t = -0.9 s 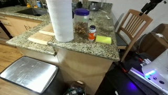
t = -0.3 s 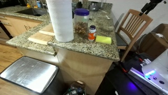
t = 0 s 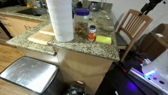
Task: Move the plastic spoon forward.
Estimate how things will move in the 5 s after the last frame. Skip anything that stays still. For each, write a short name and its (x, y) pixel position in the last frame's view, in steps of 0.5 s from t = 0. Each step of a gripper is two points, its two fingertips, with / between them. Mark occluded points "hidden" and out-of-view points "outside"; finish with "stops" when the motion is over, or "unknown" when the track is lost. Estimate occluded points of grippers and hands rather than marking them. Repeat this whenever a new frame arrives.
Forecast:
gripper: (145, 14)/(140, 16) (134, 13)/(129, 14) (126, 14)/(119, 14) (123, 15)/(117, 15) (118, 16)/(111, 15) (115, 16)/(108, 15) (114, 18)/(107, 17) (110, 18)/(105, 17) (108, 17)/(107, 17) (107, 18)/(107, 17) (106, 19)/(105, 19)

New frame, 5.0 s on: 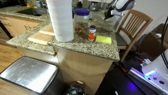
white plastic spoon: (105, 19) (104, 21) (103, 23) (100, 23) (95, 20) (94, 20) (90, 20) (89, 20) (87, 21) stops
gripper: (106, 19)/(105, 19) (105, 21)/(105, 21) (104, 23)/(103, 23) (101, 23)/(101, 23) (97, 20)/(96, 20) (95, 18)/(95, 19) (92, 19)/(91, 20) (91, 20)/(91, 20) (88, 22)/(87, 22) (87, 21)/(85, 21) (87, 15)/(83, 16)

